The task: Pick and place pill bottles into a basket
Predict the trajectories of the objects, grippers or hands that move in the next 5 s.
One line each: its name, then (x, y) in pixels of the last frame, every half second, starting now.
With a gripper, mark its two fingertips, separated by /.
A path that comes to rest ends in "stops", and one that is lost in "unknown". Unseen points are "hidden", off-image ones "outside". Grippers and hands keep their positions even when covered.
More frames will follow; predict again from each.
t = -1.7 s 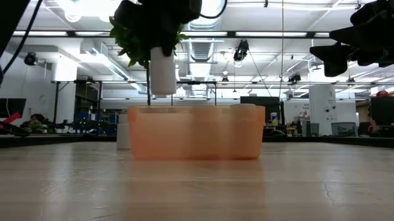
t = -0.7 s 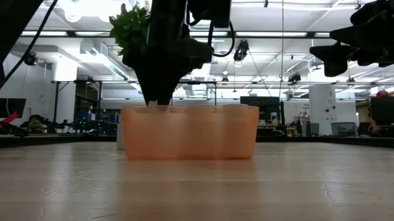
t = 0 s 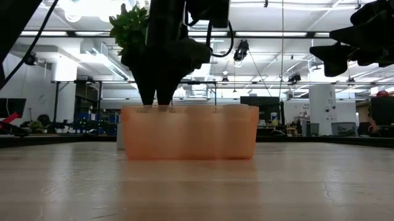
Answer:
robot's left gripper: (152, 109)/(165, 109) (155, 79)/(170, 75) (126, 89)/(141, 88) (121, 102)/(137, 101) (122, 111)/(138, 110) (124, 117)/(139, 116) (127, 118)/(137, 118) (133, 117)/(134, 117) (145, 112)/(151, 110) (142, 102)/(157, 95) (145, 102)/(161, 94)

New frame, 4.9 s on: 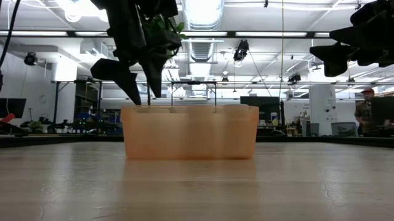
robot's left gripper: (144, 102)/(160, 94) (142, 101)/(160, 94) (128, 100)/(144, 98) (130, 111)/(146, 109) (134, 115)/(149, 112) (134, 118)/(149, 114) (134, 119)/(150, 116) (136, 125)/(152, 121) (138, 129)/(154, 126) (140, 128)/(154, 125) (141, 120)/(150, 118)

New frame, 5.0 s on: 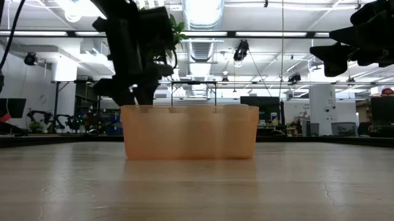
white pill bottle: hidden hidden (155, 70) (151, 67) (170, 64) (160, 72) (155, 86) (153, 102) (151, 118) (151, 128) (151, 130)
robot's left gripper: (141, 120)/(150, 118) (155, 91)/(162, 85) (158, 74)/(164, 66) (152, 67)/(154, 60) (178, 61)/(180, 53) (170, 62)/(173, 54) (160, 83)/(162, 77) (160, 95)/(162, 90) (157, 106)/(159, 102) (160, 118)/(162, 115) (159, 120)/(163, 116)

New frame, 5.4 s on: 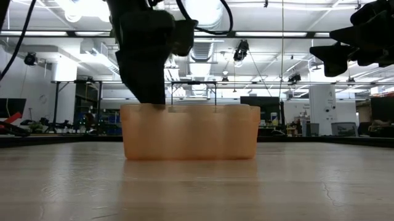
robot's left gripper: (161, 110)/(166, 101) (167, 56)/(172, 34) (178, 19)/outside (206, 6)/outside (156, 9)/outside (120, 6)/outside outside outside (100, 29)/(87, 11) (100, 65)/(87, 52) (101, 71)/(88, 59)

